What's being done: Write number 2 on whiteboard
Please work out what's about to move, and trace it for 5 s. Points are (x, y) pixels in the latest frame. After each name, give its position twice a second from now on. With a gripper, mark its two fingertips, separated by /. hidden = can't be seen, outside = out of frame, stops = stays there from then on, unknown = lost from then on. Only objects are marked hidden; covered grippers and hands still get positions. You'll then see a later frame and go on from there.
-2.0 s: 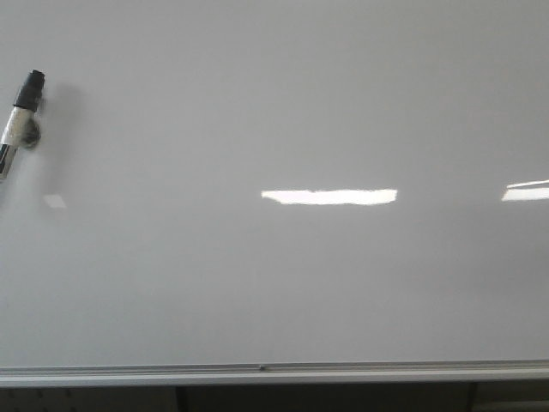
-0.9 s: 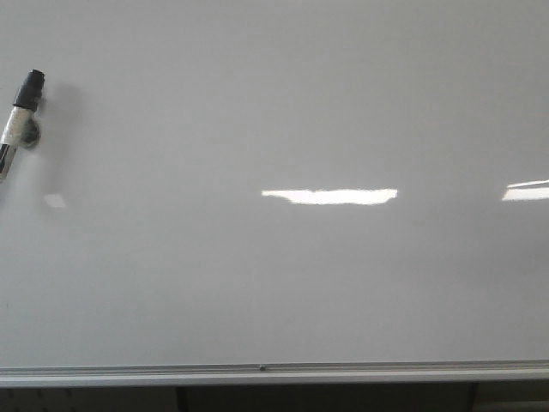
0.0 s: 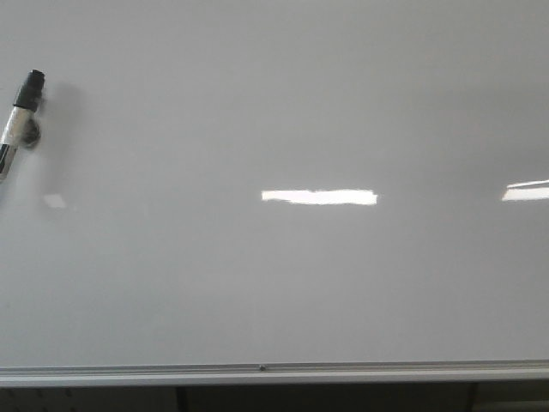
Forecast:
black marker with taped magnet: (17, 128) (17, 128) (17, 128) (17, 128) (17, 128) (17, 128) (17, 128) (19, 126) (17, 129) (45, 77) (73, 24)
left gripper: outside outside outside outside (19, 148)/(0, 137) (36, 158)/(13, 117) (40, 167)/(17, 134) (30, 155)/(9, 126) (36, 158)/(9, 141) (43, 127)/(35, 107) (50, 96)/(63, 72)

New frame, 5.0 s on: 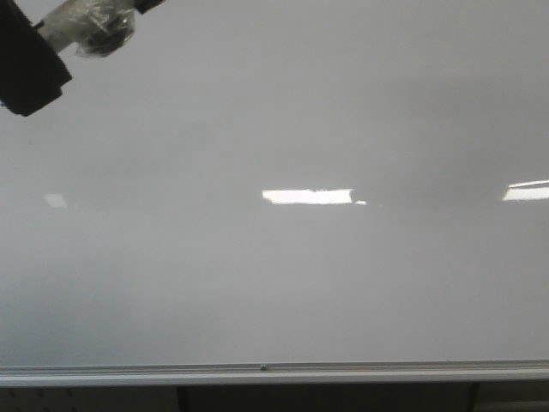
black marker with taped magnet: (73, 24) (90, 1) (96, 0) (96, 0) (236, 12) (454, 33) (466, 37) (478, 42) (492, 50) (480, 103) (511, 111)
left gripper: (50, 96)/(62, 73) (100, 50)/(131, 23) (111, 48)/(146, 19) (119, 42)/(152, 13) (130, 34)/(161, 4) outside outside outside outside outside outside
right gripper: outside outside outside outside outside (514, 8)/(491, 3) (507, 23)/(486, 11) (500, 38)/(480, 19) (501, 59)/(481, 37) (494, 124)/(479, 96) (525, 137)/(512, 104)

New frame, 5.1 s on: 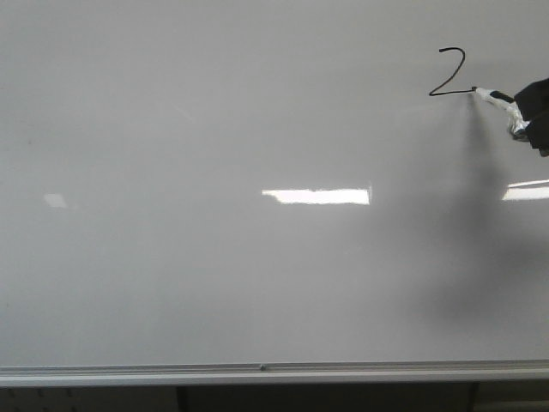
black marker with taped magnet: (518, 111) (439, 63) (418, 53) (412, 53) (329, 48) (247, 43) (84, 9) hidden (2, 55) (4, 50) (6, 63)
left gripper: outside outside outside (382, 107)/(403, 69) (301, 90)/(302, 67) (220, 72)/(201, 66) (58, 31)/(31, 32) outside (23, 67)/(4, 86) (38, 70)/(19, 84) (31, 54)/(23, 75)
right gripper: (532, 137)/(519, 103) (498, 78)/(486, 38) (497, 61)/(482, 21) (504, 57)/(487, 17) outside outside outside outside outside outside outside

